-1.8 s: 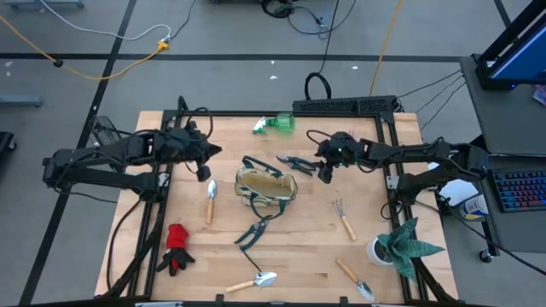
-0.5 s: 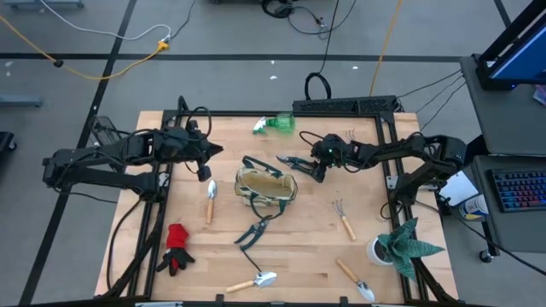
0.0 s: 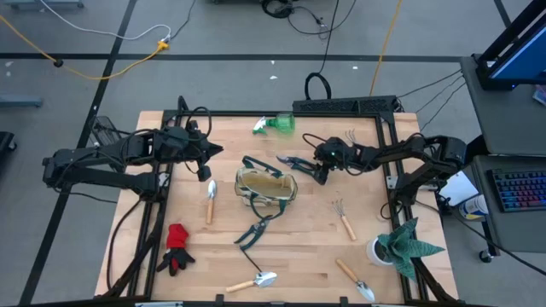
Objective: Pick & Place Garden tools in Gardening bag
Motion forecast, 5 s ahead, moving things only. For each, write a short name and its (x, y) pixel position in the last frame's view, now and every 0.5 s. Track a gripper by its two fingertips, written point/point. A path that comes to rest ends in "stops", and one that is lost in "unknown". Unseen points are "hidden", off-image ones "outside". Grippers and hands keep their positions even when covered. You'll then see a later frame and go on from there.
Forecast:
robot's right gripper: (309, 166)/(313, 159) (311, 167)/(314, 161) (312, 164)/(312, 163) (308, 166)/(309, 164) (304, 166)/(306, 161) (306, 163)/(309, 158) (307, 164)/(309, 159) (305, 167)/(307, 163) (305, 167)/(306, 166) (303, 162)/(304, 160) (301, 157)/(302, 155)

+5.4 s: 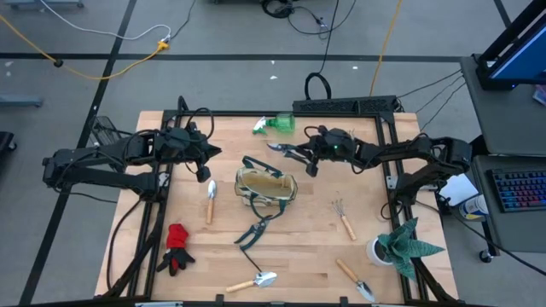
green pruning shears: (288, 152) (283, 143) (278, 154) (269, 170) (257, 180) (258, 185) (260, 180) (262, 172) (265, 177) (272, 183) (277, 184)
canvas gardening bag: (265, 185) (265, 185) (265, 185) (265, 185) (265, 185) (265, 184) (266, 181) (268, 177) (269, 177) (274, 182) (277, 182)
robot's right gripper: (295, 149)/(296, 147) (291, 142)/(291, 139) (284, 151)/(285, 148) (277, 166)/(277, 162) (265, 176)/(265, 173) (270, 181)/(270, 178) (274, 172)/(274, 169) (276, 166)/(277, 163) (279, 171)/(279, 168) (282, 179)/(282, 176) (283, 184)/(283, 181)

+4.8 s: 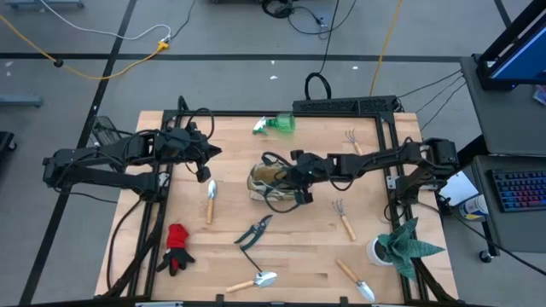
robot's left gripper: (221, 149)/(222, 151) (221, 149)/(222, 151) (221, 149)/(222, 151) (221, 149)/(222, 151) (227, 159)/(227, 160) (239, 182)/(240, 183) (241, 196)/(241, 200) (244, 210)/(245, 217) (247, 223)/(249, 230) (248, 230)/(250, 237) (247, 229)/(249, 237)
robot's right gripper: (283, 181)/(283, 178) (284, 185)/(283, 181) (281, 185)/(279, 177) (279, 182)/(277, 174) (276, 180)/(275, 172) (276, 173)/(276, 165) (279, 183)/(278, 175) (297, 179)/(297, 171) (296, 172)/(297, 164) (296, 161)/(297, 153) (295, 156)/(296, 148)

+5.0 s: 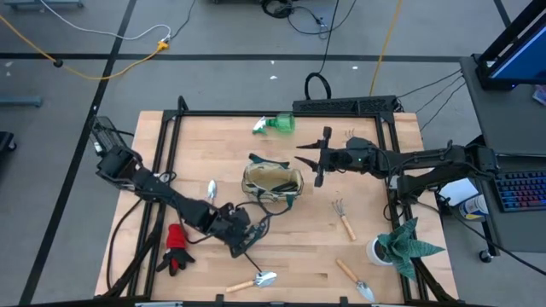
green pruning shears with strap: (254, 232) (255, 232) (257, 231) (258, 231) (255, 228) (253, 225) (250, 216) (248, 206) (252, 194) (262, 180) (270, 172)
robot's left gripper: (247, 229)/(249, 237) (246, 230)/(248, 237) (247, 231)/(247, 235) (249, 229)/(249, 232) (249, 215)/(249, 218) (246, 218)/(245, 221) (242, 212)/(241, 216) (240, 202)/(239, 206) (244, 187)/(244, 191) (255, 171)/(255, 175) (269, 160)/(269, 164)

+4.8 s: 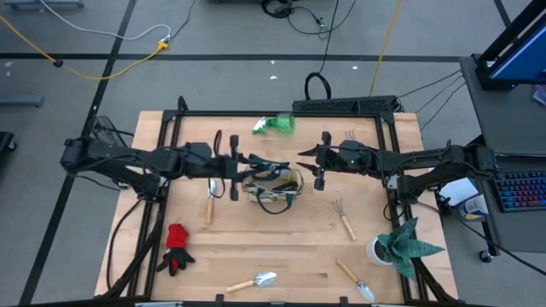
green pruning shears with strap: (268, 171) (273, 174) (279, 177) (280, 179) (273, 180) (269, 180) stops
robot's left gripper: (265, 165)/(265, 169) (277, 157)/(277, 161) (281, 167)/(281, 171) (268, 177)/(268, 180) (258, 175)/(258, 178) (258, 175)/(257, 178) (258, 173)/(257, 179) (260, 172)/(259, 178) (262, 172)/(261, 178) (263, 172)/(262, 178) (265, 169)/(264, 175)

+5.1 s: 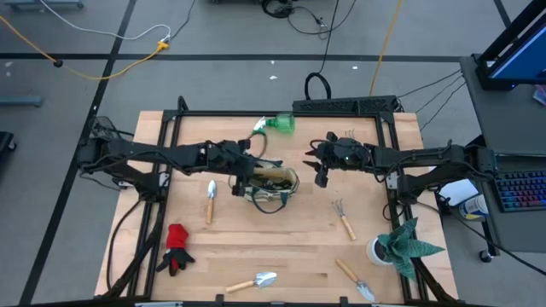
wooden-handled hand rake: (357, 146) hidden (357, 146) (357, 146) (357, 146) (357, 146) (357, 146) hidden hidden (349, 145) (338, 141)
robot's left gripper: (264, 167)/(263, 174) (254, 153)/(254, 160) (246, 148)/(247, 154) stops
robot's right gripper: (303, 161)/(305, 154) (307, 147)/(310, 141) (325, 134)/(330, 129) (338, 133)/(344, 129) (348, 139)/(354, 136) (353, 144)/(359, 142) (354, 144)/(360, 142) (351, 150)/(356, 148) (351, 150)/(356, 149) (349, 148)/(353, 146) (336, 145)/(338, 144)

